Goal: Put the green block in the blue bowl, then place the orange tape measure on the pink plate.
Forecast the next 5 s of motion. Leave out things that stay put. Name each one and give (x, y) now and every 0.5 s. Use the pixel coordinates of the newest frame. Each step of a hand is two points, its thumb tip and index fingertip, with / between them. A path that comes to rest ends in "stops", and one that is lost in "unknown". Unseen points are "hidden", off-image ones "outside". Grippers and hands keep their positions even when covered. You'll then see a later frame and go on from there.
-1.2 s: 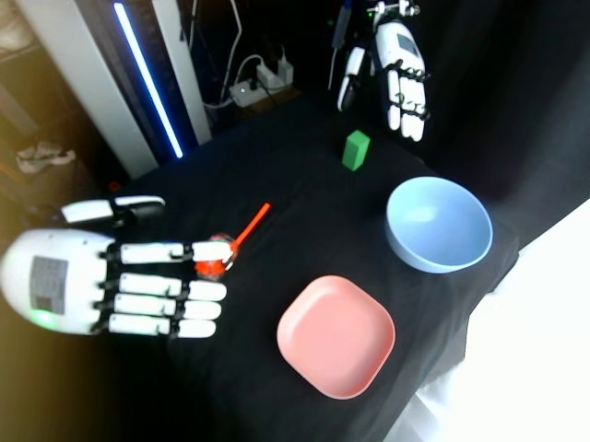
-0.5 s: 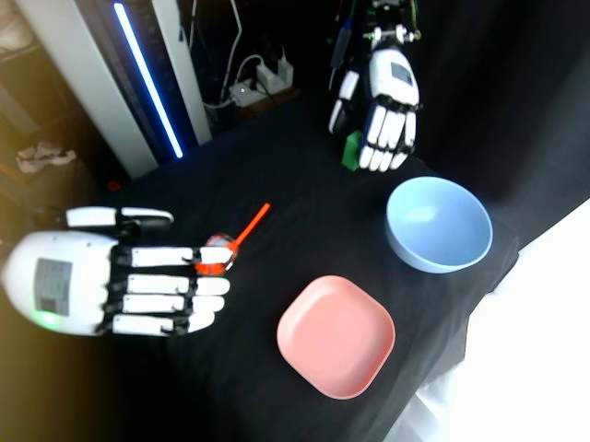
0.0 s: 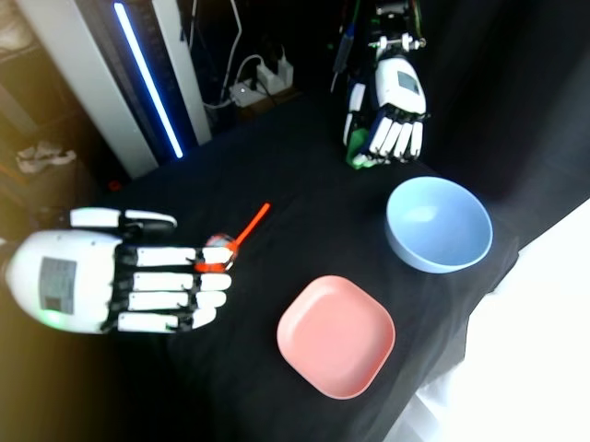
green block: (360, 149) (382, 144) (425, 185) (424, 207) (423, 229) stops
orange tape measure: (217, 255) (217, 255) (217, 255) (217, 255) (217, 255) (217, 255) (216, 256) (211, 259) (207, 252) (246, 254) (310, 300)
left robot hand: (175, 224)/(231, 255) (177, 226)/(231, 257) (180, 229)/(232, 255) (180, 224)/(234, 252) (180, 218)/(236, 249) (184, 225)/(241, 247) (194, 234)/(243, 246) (203, 238)/(239, 248) (204, 229)/(246, 235) (243, 229)/(299, 229) (306, 273)/(358, 283)
right robot hand: (346, 143)/(356, 163) (365, 140)/(378, 159) (407, 181)/(430, 204) (384, 167)/(424, 197) (361, 153)/(419, 189) (332, 122)/(390, 158) (315, 101)/(371, 133) (319, 103)/(374, 131) (320, 103)/(375, 133) (319, 100)/(373, 133) (317, 101)/(368, 135)

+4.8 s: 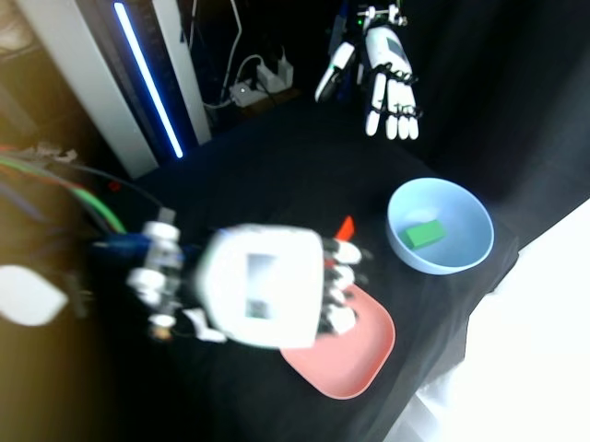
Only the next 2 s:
orange tape measure: (302, 278) (323, 332) (349, 347) (355, 351) (356, 351)
left robot hand: (300, 253)/(355, 256) (315, 302)/(361, 322) (319, 241)/(425, 289) (214, 161)/(313, 214) (127, 125)/(145, 176)
right robot hand: (317, 99)/(370, 134) (317, 104)/(365, 138) (316, 103)/(364, 138) (326, 82)/(397, 102) (328, 56)/(411, 67)

